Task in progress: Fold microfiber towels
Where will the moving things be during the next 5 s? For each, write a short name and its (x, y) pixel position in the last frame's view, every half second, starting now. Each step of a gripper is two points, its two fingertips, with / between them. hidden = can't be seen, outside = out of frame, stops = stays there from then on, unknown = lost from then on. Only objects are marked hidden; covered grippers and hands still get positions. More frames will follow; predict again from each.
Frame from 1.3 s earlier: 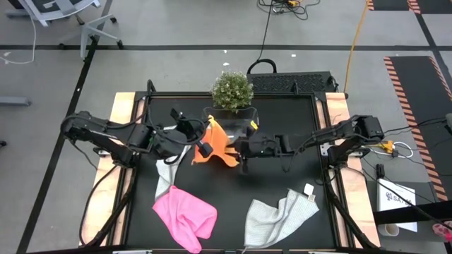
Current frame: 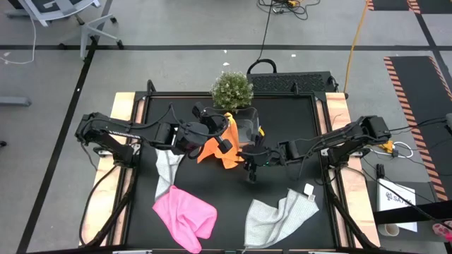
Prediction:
orange microfiber towel: (223, 143) (223, 143) (223, 144) (223, 144) (231, 144) (237, 144) (243, 139) (243, 142) (239, 168) (239, 188) (245, 156)
robot's left gripper: (232, 117)/(232, 117) (232, 117)/(232, 117) (232, 117)/(232, 117) (232, 119)/(232, 119) (215, 120)/(215, 120) (218, 126)/(218, 126) (216, 118)/(216, 118) (210, 129)/(210, 129) (205, 168)/(205, 168) (208, 171)/(208, 171) (213, 128)/(213, 128)
robot's right gripper: (235, 161)/(236, 155) (238, 160)/(240, 155) (235, 157)/(237, 151) (232, 157)/(232, 155) (254, 144)/(254, 144) (269, 130)/(269, 130) (270, 121)/(270, 121) (274, 134)/(274, 134) (268, 180)/(268, 180) (268, 186)/(268, 186) (280, 140)/(280, 140)

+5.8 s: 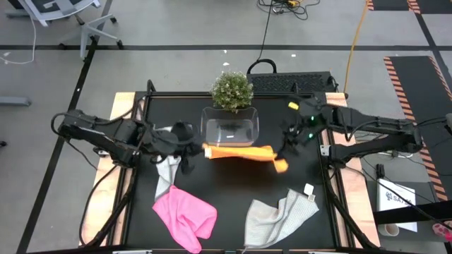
orange microfiber towel: (246, 154) (251, 177) (242, 153) (237, 145) (237, 162) (237, 179) (236, 180) (235, 181) stops
robot's left gripper: (206, 152)/(206, 152) (210, 154)/(210, 154) (202, 123)/(202, 123) (200, 134)/(200, 134) (205, 174)/(205, 174) (204, 188)/(204, 188) (202, 176)/(202, 176) (201, 187)/(201, 187) (200, 195)/(200, 195) (194, 169)/(194, 169) (193, 165)/(194, 166)
robot's right gripper: (276, 161)/(276, 161) (282, 168)/(282, 168) (282, 136)/(282, 136) (272, 142)/(272, 142) (274, 174)/(274, 174) (270, 195)/(270, 195) (264, 183)/(264, 183) (262, 179)/(262, 179) (259, 186)/(259, 186) (254, 170)/(254, 170) (257, 169)/(257, 168)

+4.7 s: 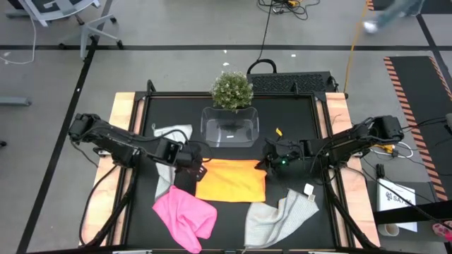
robot's left gripper: (196, 165)/(197, 166) (192, 163)/(195, 165) (206, 169)/(208, 172) (209, 185)/(210, 188) (209, 187)/(211, 190) (209, 185)/(210, 188) (209, 183)/(211, 186) (210, 181)/(212, 184) (209, 182)/(211, 185) (205, 183)/(206, 186) (206, 180)/(207, 183)
robot's right gripper: (254, 168)/(254, 168) (258, 169)/(258, 167) (256, 160)/(256, 157) (259, 171)/(259, 171) (255, 169)/(255, 169) (254, 165)/(254, 165) (252, 168)/(252, 168) (253, 172)/(253, 172) (253, 167)/(253, 167) (255, 159)/(255, 159) (253, 163)/(253, 163)

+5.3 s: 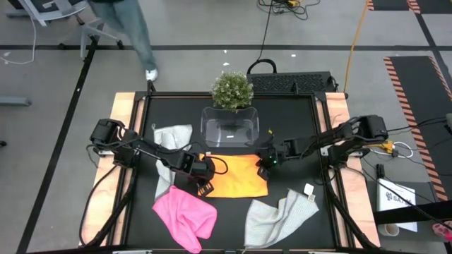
white waffle-weave towel: (278, 219) (278, 219) (278, 219) (278, 219) (278, 219) (279, 219) (286, 222) (297, 226) stops
robot's left gripper: (206, 180)/(207, 183) (205, 180)/(206, 183) (205, 180)/(206, 183) (205, 180)/(206, 183) (205, 180)/(206, 183) (205, 180)/(206, 183) (204, 180)/(206, 183) (207, 180)/(208, 183) (211, 172)/(213, 176) stops
robot's right gripper: (255, 164)/(255, 164) (257, 152)/(257, 152) (258, 170)/(258, 170) (265, 181)/(265, 181) (268, 192)/(268, 192) (280, 212)/(280, 212) (304, 223)/(304, 223) (276, 208)/(276, 208) (259, 175)/(259, 175) (256, 171)/(256, 171) (257, 184)/(257, 184)

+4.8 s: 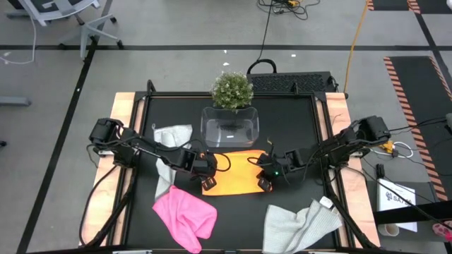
orange microfiber towel: (236, 173) (236, 173) (236, 173) (236, 174) (236, 177) (237, 180) stops
robot's left gripper: (210, 169)/(212, 173) (211, 171)/(212, 174) (211, 171)/(212, 174) (211, 171)/(212, 174) (211, 170)/(212, 174) (211, 174)/(212, 177) (207, 182)/(208, 186) (209, 174)/(211, 178) stops
robot's right gripper: (256, 178)/(256, 178) (255, 175)/(255, 175) (259, 176)/(259, 176) (262, 181)/(262, 181) (255, 183)/(255, 183) (254, 177)/(254, 177) (254, 176)/(254, 176) (259, 168)/(259, 167) (266, 165)/(267, 160) (264, 168)/(266, 162) (266, 165)/(266, 164)

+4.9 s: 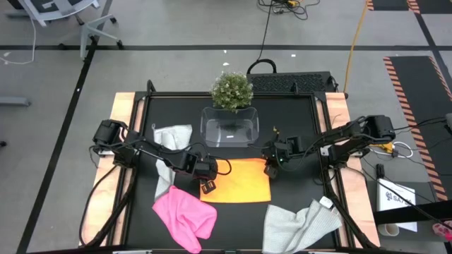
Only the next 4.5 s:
orange microfiber towel: (235, 181) (236, 180) (240, 179) (240, 179) (242, 179) (246, 173) (247, 172) (247, 173) (245, 174) (241, 176)
robot's left gripper: (210, 173)/(211, 177) (209, 178)/(210, 182) (211, 180)/(212, 184) (210, 178)/(211, 181) (211, 180)/(211, 183) (223, 169)/(224, 173) (214, 185)/(214, 189) (216, 183)/(216, 187) (217, 178)/(217, 182) (223, 180)/(223, 183)
robot's right gripper: (265, 166)/(267, 163) (266, 164)/(266, 164) (270, 161)/(270, 161) (269, 160)/(269, 160) (273, 157)/(273, 157) (273, 149)/(273, 149) (273, 149)/(273, 149) (269, 152)/(269, 152) (257, 156)/(257, 156) (244, 156)/(244, 156)

